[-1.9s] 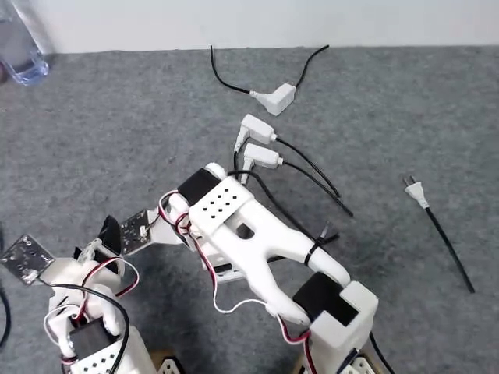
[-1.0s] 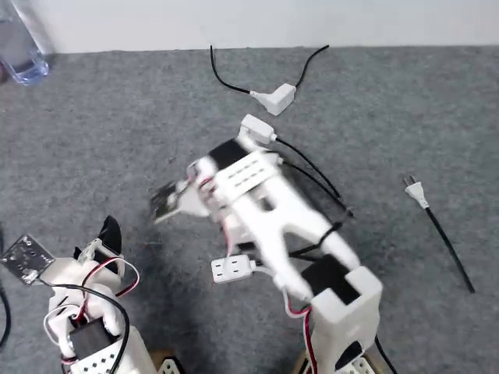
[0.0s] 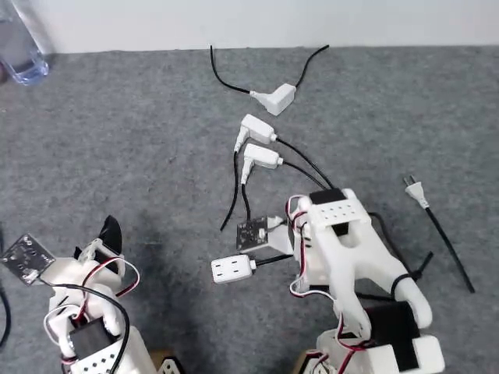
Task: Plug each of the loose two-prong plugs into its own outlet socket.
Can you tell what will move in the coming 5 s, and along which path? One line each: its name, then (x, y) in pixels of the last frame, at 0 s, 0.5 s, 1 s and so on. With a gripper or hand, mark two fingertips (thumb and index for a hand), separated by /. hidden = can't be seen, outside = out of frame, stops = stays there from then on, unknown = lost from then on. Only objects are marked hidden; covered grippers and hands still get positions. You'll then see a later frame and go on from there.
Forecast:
white outlet socket with black cord: (249, 265) (249, 265) (249, 264) (248, 263) (259, 258) (279, 248) (289, 241) (286, 238) (283, 238) (281, 248) (278, 265)
right gripper: (323, 261)/(320, 288) (311, 266)/(309, 293) (277, 256)/(277, 282) (246, 253)/(248, 279) (254, 248)/(256, 273) (274, 238)/(275, 262) (287, 230)/(286, 254) (288, 227)/(287, 252) (303, 227)/(301, 253) (335, 231)/(330, 255) (370, 236)/(363, 259)

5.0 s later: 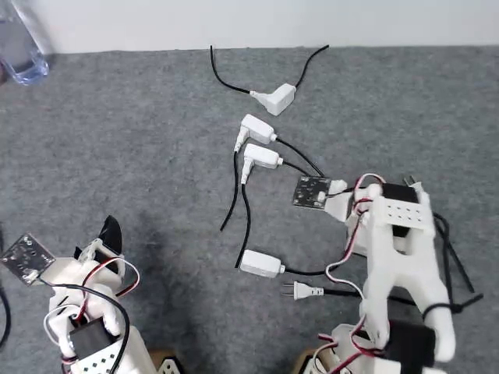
white outlet socket with black cord: (278, 265) (278, 265) hidden hidden hidden (280, 254) (279, 255) (278, 256) (277, 257) (275, 256) (273, 255)
right gripper: (370, 236)/(363, 259) (374, 252)/(366, 275) (302, 277)/(300, 300) (295, 265)/(293, 288) (289, 254)/(286, 277) (282, 242)/(279, 265) (302, 246)/(299, 268) (322, 250)/(318, 270) (339, 252)/(335, 271) (346, 247)/(342, 264) (354, 243)/(350, 256)

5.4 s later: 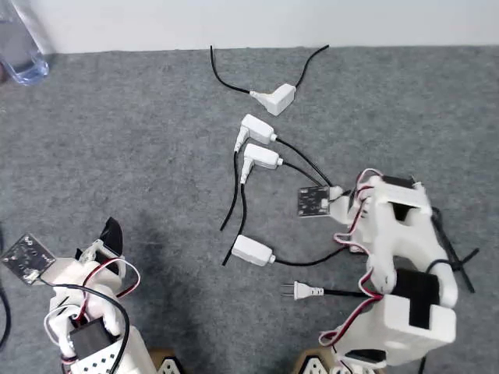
white outlet socket with black cord: (271, 254) (291, 252) (311, 251) (319, 250) (319, 250) (319, 250) (320, 249) (318, 233) stops
right gripper: (359, 239)/(356, 250) (381, 240)/(376, 251) (402, 241)/(397, 252) (384, 244)/(380, 259) (341, 250)/(337, 271) (319, 246)/(315, 269) (311, 236)/(308, 259) (315, 220)/(311, 243) (324, 253)/(320, 277) (329, 282)/(326, 306) (325, 288)/(324, 312)

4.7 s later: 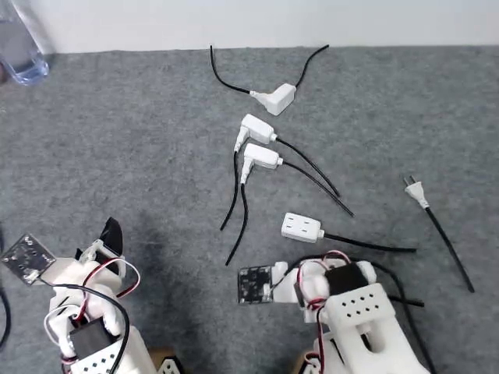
white two-prong plug with black cord: (329, 293) (329, 293) (329, 293) (331, 292) (330, 293) (313, 273) hidden hidden hidden hidden (288, 245)
left gripper: (111, 217)/(78, 249) (111, 217)/(78, 249) (111, 217)/(78, 249) (111, 217)/(78, 249) (122, 217)/(88, 246) (204, 210)/(170, 221) (248, 214)/(214, 221) (258, 214)/(222, 225) (255, 214)/(221, 223) (251, 215)/(220, 220) (246, 216)/(218, 217)
right gripper: (331, 293)/(328, 317) (321, 285)/(320, 308) (323, 288)/(322, 302) (321, 286)/(320, 298) (320, 285)/(317, 297) (309, 269)/(305, 280) (294, 240)/(289, 251) (284, 222)/(279, 233) (278, 221)/(273, 232) (275, 225)/(270, 236) (273, 231)/(267, 242)

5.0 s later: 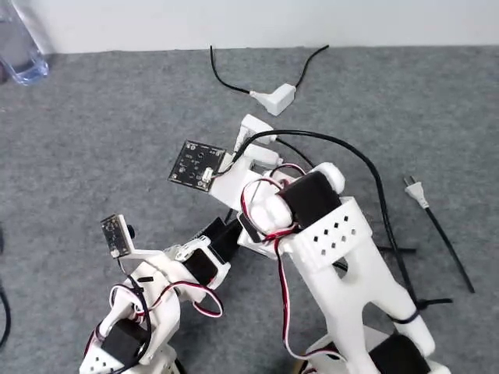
left gripper: (246, 216)/(218, 217) (249, 216)/(219, 220) (252, 215)/(220, 222) (246, 210)/(213, 221) (227, 196)/(193, 215) stops
right gripper: (273, 231)/(267, 242) (278, 238)/(271, 253) (283, 245)/(275, 263) (294, 242)/(285, 262) (315, 222)/(307, 244) (322, 217)/(318, 240) (313, 215)/(310, 239) (301, 217)/(298, 240) (301, 217)/(298, 240) (304, 216)/(300, 240) (305, 216)/(300, 240)

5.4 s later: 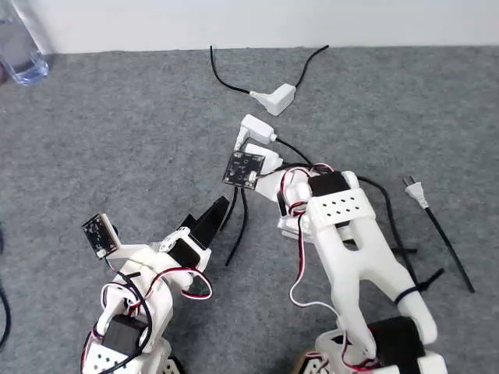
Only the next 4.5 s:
white outlet socket with black cord: (318, 232) (318, 232) (318, 232) (319, 233) (319, 233) (314, 214) (314, 185) (327, 140) (326, 146) (325, 149)
right gripper: (306, 216)/(300, 240) (308, 216)/(302, 240) (309, 216)/(303, 241) (310, 218)/(304, 241) (311, 220)/(306, 242) (306, 203)/(300, 225) (305, 175)/(298, 196) (319, 124)/(310, 143) (317, 129)/(307, 147) (316, 132)/(306, 150)
human hand: outside outside outside outside outside outside outside (373, 369)/(366, 361) (362, 359)/(364, 344) (342, 362)/(363, 349)

